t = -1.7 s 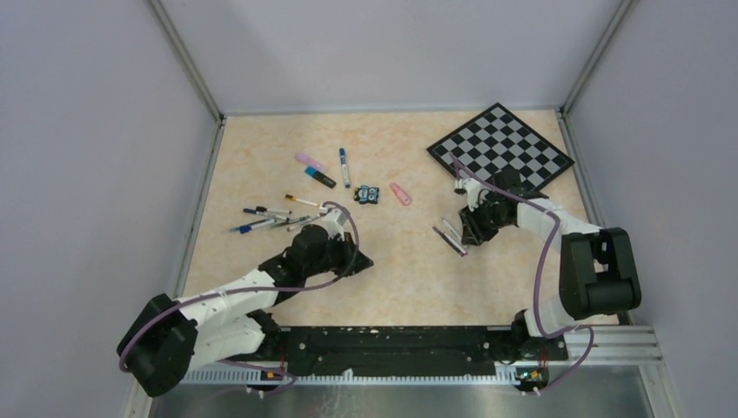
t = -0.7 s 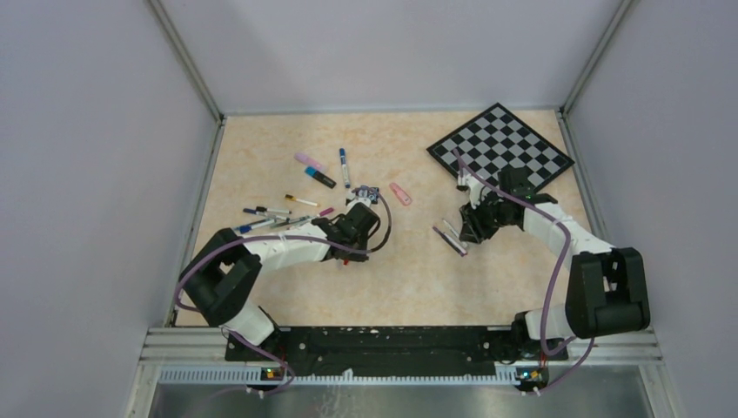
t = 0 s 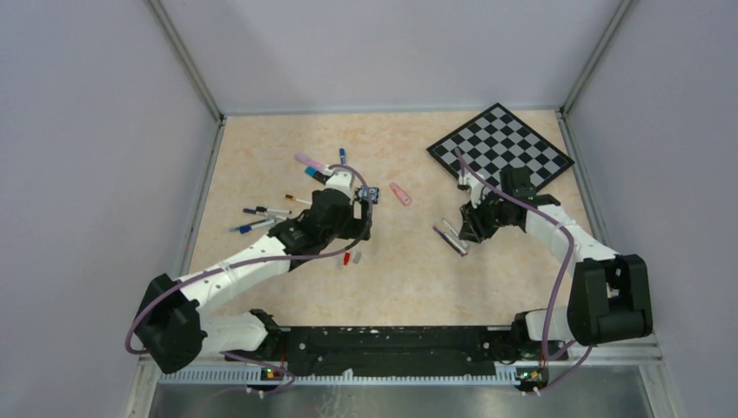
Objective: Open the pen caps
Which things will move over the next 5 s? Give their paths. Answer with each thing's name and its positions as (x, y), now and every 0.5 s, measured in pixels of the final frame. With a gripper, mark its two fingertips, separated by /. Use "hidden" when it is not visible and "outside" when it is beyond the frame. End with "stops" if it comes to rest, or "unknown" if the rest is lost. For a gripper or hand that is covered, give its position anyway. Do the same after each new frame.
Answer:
pink highlighter: (400, 194) (400, 194) (400, 194) (400, 194) (400, 194) (400, 194) (400, 194) (399, 193) (403, 202) (419, 217) (420, 225)
robot's left gripper: (338, 218)/(369, 222) (345, 216)/(372, 221) (364, 208)/(389, 208) (353, 216)/(375, 216) (337, 229)/(357, 231) (330, 228)/(352, 230) (330, 230)/(351, 232) (332, 230)/(353, 233) (348, 241)/(362, 243) (369, 240)/(378, 241) (400, 224)/(414, 220)
robot's right gripper: (460, 236)/(465, 230) (459, 236)/(465, 229) (459, 236)/(464, 229) (444, 241)/(450, 226) (408, 207)/(416, 190) (398, 196)/(409, 183) (398, 200)/(408, 190) (399, 199)/(404, 193) (405, 210)/(408, 206) (421, 226)/(422, 221) (422, 232)/(423, 227)

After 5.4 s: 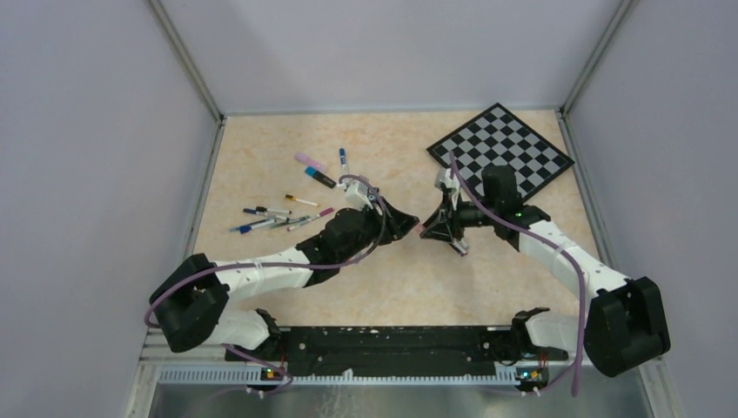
pink highlighter: (421, 227) (419, 230) (413, 236) (408, 242) (412, 252) (406, 247) (400, 241) stops
robot's left gripper: (406, 222)/(417, 219) (413, 220)/(415, 220) (403, 224)/(405, 225) (406, 235)/(407, 237) (413, 246)/(414, 248) (413, 244)/(414, 246) (391, 226)/(392, 228) (385, 235)/(386, 236) (384, 235)/(385, 236) (381, 232)/(382, 233) (386, 237)/(387, 238)
robot's right gripper: (420, 233)/(421, 228) (420, 233)/(421, 228) (421, 247)/(424, 224) (424, 262)/(419, 240) (418, 263)/(414, 250) (414, 261)/(414, 260) (409, 254)/(408, 253) (410, 256)/(410, 255) (415, 271)/(411, 254) (418, 257)/(417, 245) (415, 254)/(415, 254)

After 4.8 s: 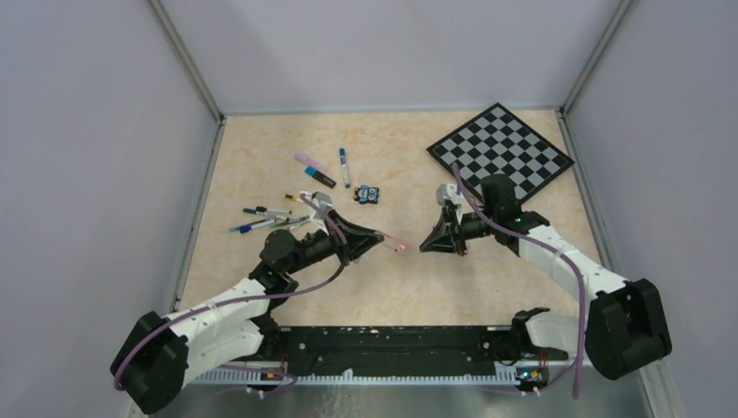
pink highlighter: (393, 242) (402, 249) (406, 257) (408, 262) (408, 266) (408, 267) (407, 263) (406, 258) (419, 248) (431, 238) (444, 227)
robot's left gripper: (382, 234)/(383, 235) (389, 237)/(389, 239) (392, 240)/(393, 242) (395, 245)/(396, 246) (397, 248)/(397, 249) (398, 249)/(399, 250) (396, 248)/(396, 249) (399, 245)/(400, 246) (400, 244)/(401, 246) (389, 227)/(399, 245) (351, 226)/(371, 238)
robot's right gripper: (419, 248)/(419, 248) (412, 254)/(412, 252) (410, 255)/(410, 250) (410, 259)/(408, 250) (411, 265)/(408, 251) (414, 265)/(411, 249) (413, 267)/(407, 247) (402, 267)/(401, 259) (401, 266)/(401, 265) (405, 266)/(405, 264) (443, 233)/(443, 232)

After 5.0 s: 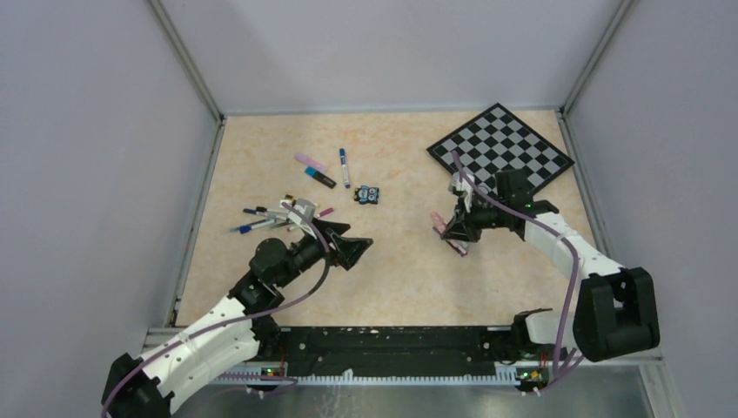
pink highlighter: (444, 227) (462, 227) (468, 229) stops
robot's left gripper: (351, 225)/(371, 238) (341, 236)/(364, 244) (339, 237)/(362, 244) (338, 238)/(361, 245) (338, 239)/(361, 246) (338, 240)/(361, 246) (338, 240)/(362, 246) (338, 240)/(362, 246) (339, 239)/(362, 246) (339, 223)/(365, 227) (336, 177)/(363, 173)
robot's right gripper: (442, 233)/(442, 232) (466, 229)/(467, 228) (466, 232)/(467, 231) (464, 236)/(469, 232) (470, 226)/(476, 221) (466, 227)/(473, 222) (465, 233)/(472, 227) (472, 229)/(474, 227) (470, 229)/(475, 225) (461, 216)/(468, 208) (458, 212)/(464, 204)

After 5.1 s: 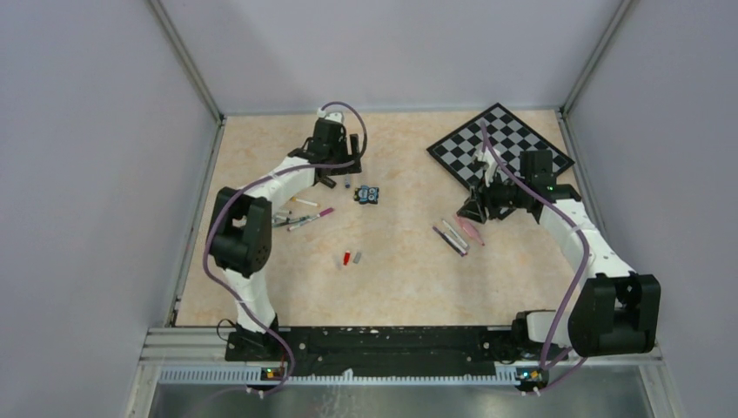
white marker: (345, 169) (345, 169) (344, 169) (343, 167) (354, 173) (382, 213) (404, 222) (422, 220) (422, 224) (421, 229) (420, 232)
blue marker cap: hidden hidden hidden hidden (362, 151) (385, 189) (404, 199) (420, 196) (419, 202) (417, 208) (414, 211)
robot's left gripper: (334, 169)/(358, 166) (340, 168)/(349, 168) (342, 169)/(346, 169) (344, 168)/(344, 168) (355, 165)/(355, 165) (386, 224)/(386, 224) (415, 223)/(415, 223) (424, 222)/(424, 222) (421, 216)/(430, 224) (393, 192)/(413, 205) (412, 210)/(424, 218)
robot's right gripper: (458, 212)/(464, 204) (458, 212)/(464, 204) (458, 212)/(464, 204) (457, 212)/(464, 204) (451, 219)/(456, 209) (445, 246)/(442, 228) (425, 253)/(423, 240) (421, 244)/(421, 234) (418, 241)/(418, 241) (421, 254)/(421, 254) (421, 256)/(421, 254)

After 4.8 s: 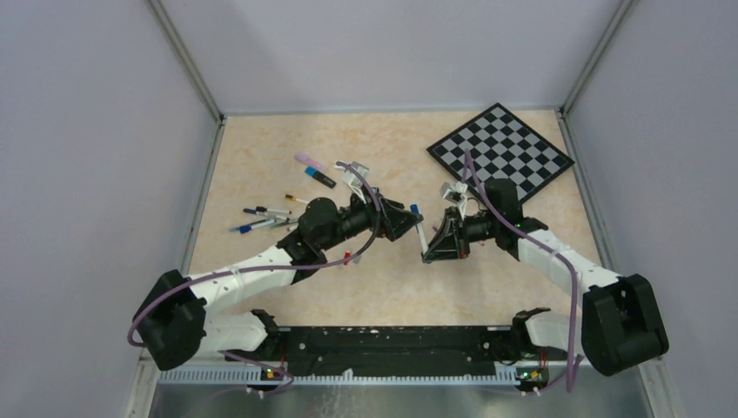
white marker: (420, 232) (420, 233) (420, 234) (420, 236) (422, 242) (425, 247) (442, 241) (481, 223) (483, 219) (479, 225) (476, 227)
robot's left gripper: (405, 205)/(421, 215) (416, 211)/(426, 218) (419, 209)/(425, 214) (424, 212)/(424, 212) (433, 221)/(434, 221) (404, 182)/(406, 182) (361, 157)/(362, 158) (367, 233)/(368, 234) (365, 252)/(366, 252) (366, 251)/(367, 252) (373, 258)/(374, 258)
robot's right gripper: (421, 256)/(421, 255) (421, 256)/(420, 255) (420, 257)/(420, 256) (421, 259)/(420, 257) (419, 252)/(417, 245) (412, 245)/(412, 243) (429, 235)/(429, 233) (476, 218)/(478, 216) (475, 220)/(476, 219) (473, 224)/(477, 221) (471, 214)/(476, 209)

